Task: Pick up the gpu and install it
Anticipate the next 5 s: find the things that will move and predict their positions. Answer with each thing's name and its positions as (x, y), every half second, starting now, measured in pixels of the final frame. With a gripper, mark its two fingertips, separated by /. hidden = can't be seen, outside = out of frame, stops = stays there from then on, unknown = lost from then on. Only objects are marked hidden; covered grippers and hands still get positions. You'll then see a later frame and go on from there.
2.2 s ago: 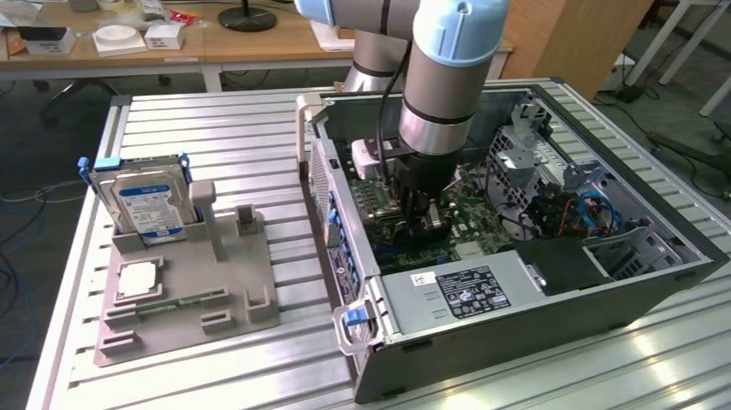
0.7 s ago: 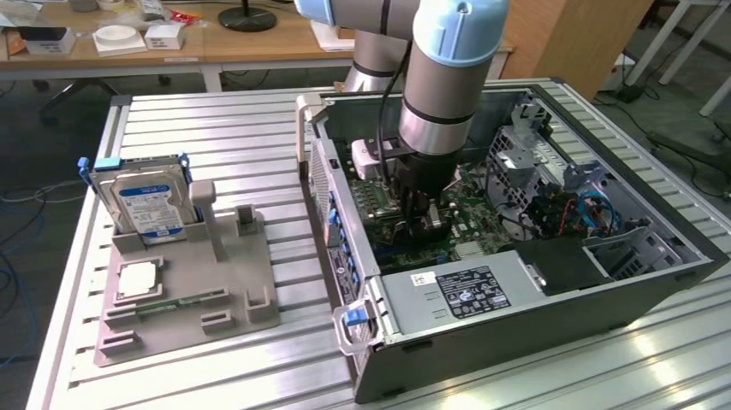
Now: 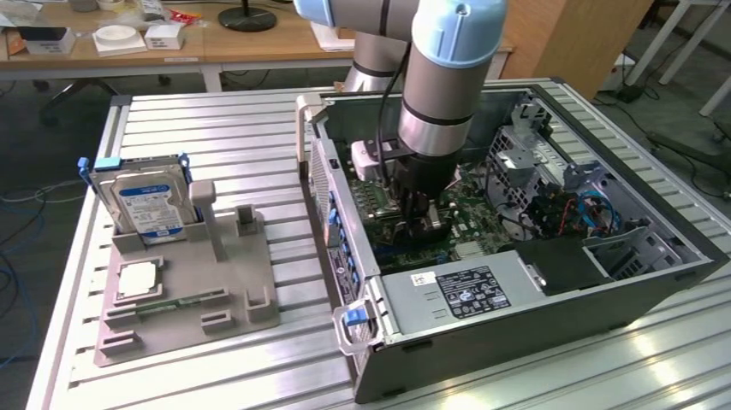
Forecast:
gripper: (404, 234)/(408, 243) (403, 234)/(407, 243) (404, 234)/(407, 243) (403, 233)/(407, 243) (403, 231)/(408, 244) (404, 227)/(409, 239) (406, 221)/(411, 234) (409, 213)/(414, 226) (410, 215)/(413, 222) stops

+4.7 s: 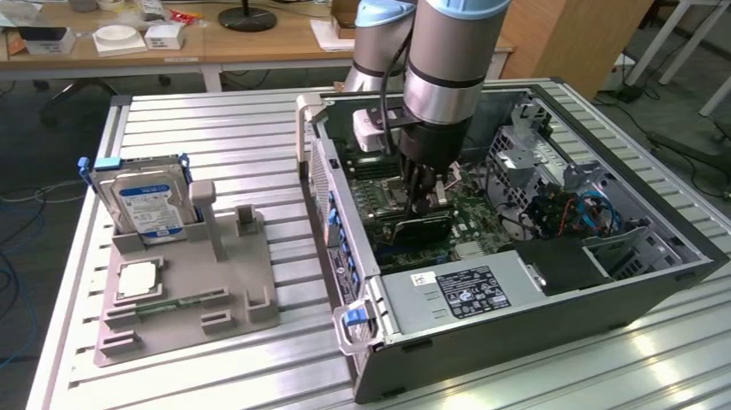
gripper: (412, 219)/(412, 219) (412, 219)/(412, 219) (412, 219)/(412, 219) (408, 220)/(408, 221) (398, 222)/(398, 222) (388, 220)/(388, 220) (378, 218)/(378, 218) (369, 212)/(369, 212) (364, 208)/(364, 208) (358, 208)/(358, 208) (351, 207)/(351, 207)

